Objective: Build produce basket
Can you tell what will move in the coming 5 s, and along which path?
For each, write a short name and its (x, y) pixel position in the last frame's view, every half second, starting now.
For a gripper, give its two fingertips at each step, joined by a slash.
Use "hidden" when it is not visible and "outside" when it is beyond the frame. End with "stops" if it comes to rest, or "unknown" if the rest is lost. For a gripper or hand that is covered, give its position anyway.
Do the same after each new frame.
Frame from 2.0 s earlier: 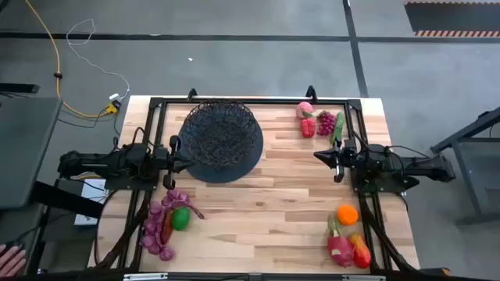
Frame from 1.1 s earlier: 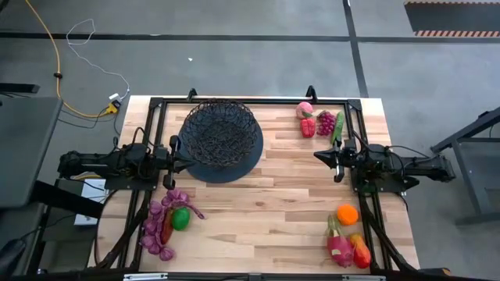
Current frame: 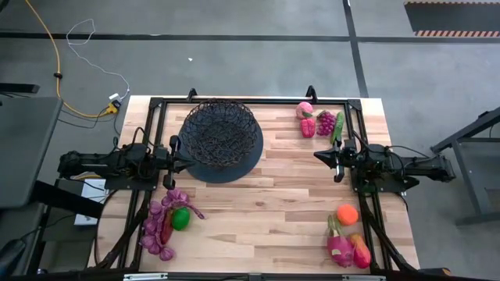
robot's right gripper: (313, 154)/(313, 154) (313, 154)/(313, 154) (313, 154)/(313, 154) (313, 154)/(313, 154) (313, 154)/(313, 154) (313, 154)/(313, 154) (313, 154)/(313, 154) (334, 127)/(334, 127) (314, 121)/(317, 119) (303, 124)/(321, 124) (304, 125)/(322, 126)

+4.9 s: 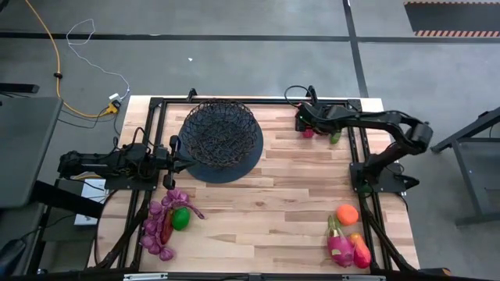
red bell pepper: (308, 127) (308, 127) (307, 127) hidden (275, 137) (274, 132) (272, 130) (272, 126) (270, 132) (266, 133) (261, 130)
robot's left gripper: (197, 164)/(197, 164) (197, 164)/(197, 164) (197, 164)/(197, 164) (197, 164)/(197, 164) (197, 159)/(197, 159) (177, 133)/(177, 133) (207, 125)/(207, 135) (244, 124)/(246, 141) (264, 123)/(266, 141) (265, 125)/(266, 141) (259, 123)/(261, 134)
robot's right gripper: (305, 126)/(323, 127) (299, 130)/(316, 129) (296, 128)/(313, 127) (296, 131)/(305, 128) (274, 144)/(279, 138) (271, 137)/(274, 131) (270, 136)/(272, 129) (270, 132)/(271, 125) (268, 140)/(268, 132) (265, 144)/(264, 134) (269, 140)/(268, 128)

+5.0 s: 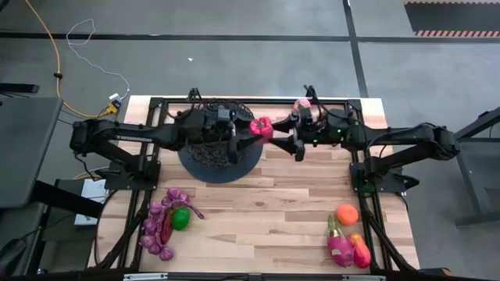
red bell pepper: (261, 130) (233, 126) (205, 123) (205, 128) (207, 130) stops
robot's left gripper: (259, 123)/(261, 134) (209, 97)/(217, 105) (204, 116)/(213, 121) (204, 123)/(214, 130) (204, 117)/(215, 125) (219, 91)/(229, 98) (205, 100)/(205, 115) stops
robot's right gripper: (269, 140)/(268, 128) (290, 118)/(291, 104) (283, 119)/(286, 106) (280, 119)/(284, 106) (280, 119)/(284, 106) (280, 119)/(284, 106) (280, 119)/(284, 106) (280, 119)/(284, 106) (288, 104)/(298, 98) (321, 125)/(336, 123) (332, 135)/(346, 139)

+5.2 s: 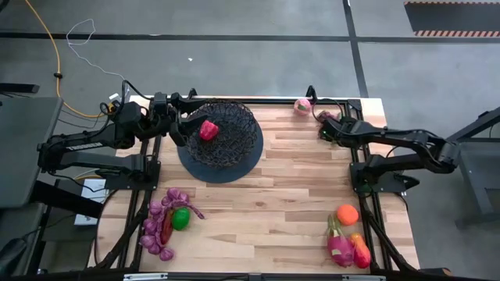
green cucumber: (338, 128) (337, 128) (338, 124) (338, 107) (299, 102) (268, 108) (247, 118) (244, 117) (241, 123) (237, 127) (235, 125)
robot's left gripper: (206, 102)/(207, 116) (205, 101)/(207, 114) (205, 100)/(207, 113) (205, 100)/(207, 113) (205, 99)/(208, 113) (207, 100)/(210, 114) (235, 110)/(237, 126) (239, 118)/(237, 135) (241, 116)/(240, 134) (250, 121)/(249, 138) (249, 126)/(249, 132)
robot's right gripper: (333, 136)/(348, 140) (330, 134)/(343, 139) (335, 138)/(341, 140) (333, 117)/(338, 118) (294, 108)/(297, 106) (274, 125)/(275, 121) (247, 135)/(247, 130) (241, 135)/(242, 130) (241, 139)/(241, 133) (238, 144)/(238, 139) (238, 143)/(238, 138)

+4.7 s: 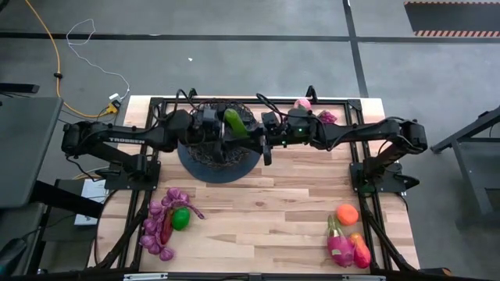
green cucumber: (237, 126) (234, 125) (225, 115) (225, 111) (225, 121) (221, 133) stops
robot's left gripper: (250, 124)/(250, 137) (247, 125)/(247, 130) (236, 114)/(237, 119) (233, 103)/(235, 107) (230, 121)/(233, 124) (220, 135)/(224, 138) (217, 130)/(222, 135) (217, 129)/(225, 137) (225, 111)/(233, 119) (212, 104)/(211, 118) (208, 108)/(208, 122)
robot's right gripper: (238, 143)/(238, 138) (238, 142)/(239, 136) (252, 127)/(253, 114) (281, 93)/(286, 79) (282, 103)/(288, 90) (279, 106)/(285, 94) stops

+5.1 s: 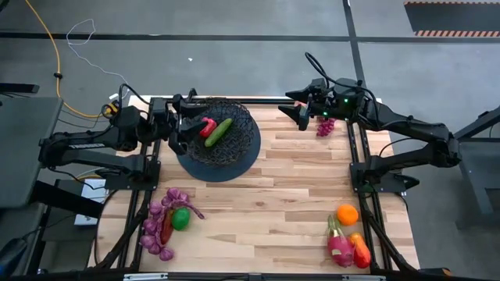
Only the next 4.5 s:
robot's right gripper: (279, 107)/(285, 95) (285, 145)/(289, 136) (338, 198)/(354, 191) (339, 218)/(356, 213) (339, 216)/(355, 210) (341, 215)/(356, 209) (345, 217)/(360, 210) (348, 219)/(364, 212) (349, 216)/(365, 211) (349, 215)/(364, 209)

